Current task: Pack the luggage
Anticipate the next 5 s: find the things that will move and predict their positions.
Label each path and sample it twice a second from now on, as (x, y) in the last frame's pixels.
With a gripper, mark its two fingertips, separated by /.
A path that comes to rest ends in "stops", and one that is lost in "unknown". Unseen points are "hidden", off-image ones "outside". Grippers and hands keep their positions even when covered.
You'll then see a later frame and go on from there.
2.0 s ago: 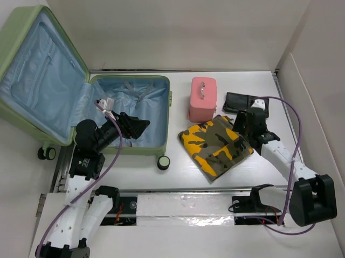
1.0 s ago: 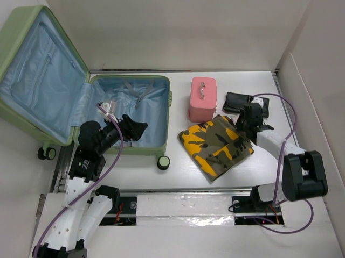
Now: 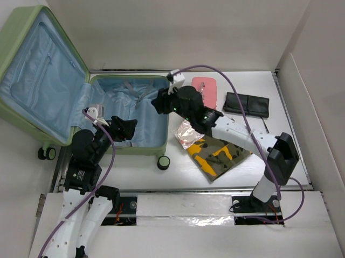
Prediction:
clear plastic bag with red strip: (188, 133) (187, 134) (187, 132) (192, 126) (165, 100) (134, 132) stops
black leather pouch: (246, 105) (246, 105) (246, 105) (246, 105) (246, 105) (246, 105) (246, 105) (245, 103) (243, 102) (241, 100) (238, 95)
robot's right gripper: (154, 98)/(160, 96) (191, 129)/(204, 125) (194, 136)/(197, 135) (201, 128)/(201, 128) (175, 104)/(175, 104) (226, 92)/(226, 92) (262, 109)/(270, 120) (260, 108)/(261, 111) (265, 103)/(265, 103) (246, 101)/(252, 112) (245, 102)/(245, 103)

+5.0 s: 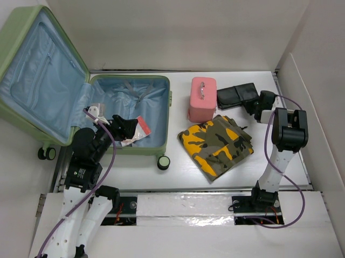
black leather pouch: (238, 96) (245, 93) (246, 73) (191, 84) (130, 115) (130, 116) stops
pink case with metal handle: (203, 99) (203, 99) (203, 99) (203, 99) (203, 99) (203, 99) (199, 94) (179, 67) (149, 72) (117, 96) (112, 110)
robot's left gripper: (123, 119)/(137, 119) (122, 119)/(137, 119) (122, 119)/(136, 119) (121, 119)/(135, 119) (120, 119)/(135, 119) (121, 119)/(135, 119) (121, 119)/(135, 119) (121, 119)/(134, 119) (109, 118)/(121, 116) (108, 117)/(116, 116) (104, 117)/(114, 116)
robot's right gripper: (245, 102)/(245, 104) (250, 98)/(250, 99) (260, 75)/(261, 76) (182, 59)/(183, 59) (178, 82)/(178, 82) (194, 86)/(206, 84) (201, 89)/(202, 88) (187, 55)/(188, 55) (123, 80)/(124, 79) (100, 99)/(101, 99) (117, 102)/(117, 102)

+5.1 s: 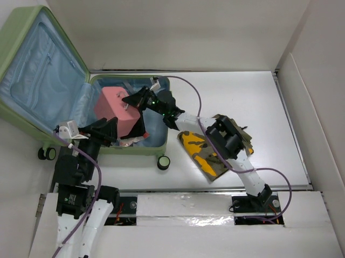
pink case with metal handle: (117, 111) (136, 102) (123, 105) (108, 114) (103, 118) stops
folded orange camouflage garment: (216, 147) (216, 147) (216, 147) (216, 147) (216, 147) (216, 147) (216, 147) (219, 145) (223, 140) (210, 132) (180, 120)
robot's left gripper: (106, 117)/(116, 116) (120, 115)/(132, 114) (119, 115)/(131, 114) (118, 115)/(130, 114) (140, 104)/(141, 104) (196, 146)/(198, 146) (188, 162)/(203, 158) (196, 157)/(207, 151) (198, 145)/(200, 144) (206, 122)/(208, 123) (136, 93)/(138, 93)
robot's right gripper: (124, 98)/(125, 98) (144, 89)/(156, 88) (132, 104)/(139, 102) (112, 129)/(117, 126) (170, 84)/(170, 84) (227, 85)/(231, 85) (231, 99)/(238, 97) (230, 102)/(237, 100) stops

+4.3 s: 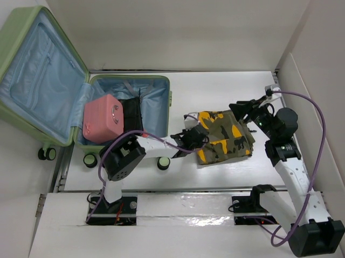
folded orange camouflage garment: (224, 137) (194, 126) (164, 114) (139, 105) (134, 104) stops
robot's left gripper: (199, 139)/(201, 139) (180, 97)/(182, 97) (116, 100)/(118, 100) (110, 99)/(112, 98) (101, 97)/(115, 91) (87, 89)/(89, 87) (43, 129)/(53, 110) (31, 140)/(39, 124) (32, 127)/(35, 122) (30, 129)/(33, 123) (49, 118)/(50, 116)
robot's right gripper: (230, 104)/(237, 101) (232, 103)/(239, 101) (231, 104)/(238, 102) (230, 104)/(237, 103) (229, 105)/(235, 103) (203, 113)/(203, 113) (196, 117)/(198, 116) (191, 123)/(193, 121) (189, 125)/(191, 123) (196, 120)/(198, 118) (196, 120)/(198, 119)

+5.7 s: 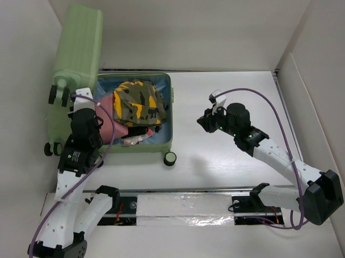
green hard-shell suitcase: (108, 92) (119, 96) (128, 102) (130, 104) (131, 104) (138, 105) (169, 109) (171, 110) (177, 112) (181, 112) (181, 112)
robot's left gripper: (83, 115)/(88, 114) (120, 116)/(131, 118) (121, 107)/(129, 110) (81, 87)/(85, 84) (67, 99)/(69, 97) (88, 114)/(90, 112) (123, 128)/(125, 126) (135, 138)/(137, 136) (148, 156)/(160, 153) (140, 109)/(150, 104) (107, 64)/(113, 59)
robot's right gripper: (197, 120)/(199, 118) (199, 118)/(203, 116) (206, 114)/(206, 114) (205, 116)/(205, 116) (204, 115)/(204, 115) (217, 109)/(217, 109) (230, 89)/(237, 90) (197, 82)/(203, 81) (198, 71)/(213, 68) (221, 39)/(237, 35) (237, 117)/(237, 117)

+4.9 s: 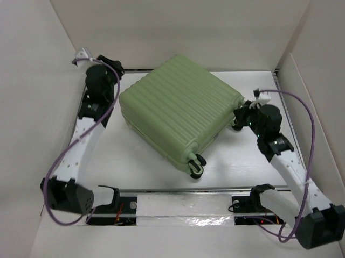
green hard-shell suitcase: (181, 112) (181, 112) (175, 109) (179, 109) (179, 109) (182, 107) (183, 107) (182, 107) (179, 104) (171, 101) (172, 101)
robot's left gripper: (113, 67)/(119, 62) (114, 93)/(119, 88) (122, 112)/(126, 107) (137, 140)/(143, 137) (142, 147)/(149, 144) (139, 130)/(145, 127) (112, 107)/(116, 101) (118, 86)/(123, 80) (121, 109)/(125, 102) (112, 118)/(117, 105) (118, 100)/(119, 99)
robot's right gripper: (236, 109)/(236, 109) (229, 127)/(229, 127) (222, 110)/(222, 110) (208, 81)/(208, 81) (200, 66)/(211, 64) (226, 65)/(226, 65) (240, 124)/(240, 124) (231, 126)/(231, 126) (224, 114)/(224, 114) (217, 97)/(222, 98) (224, 124)/(224, 124)

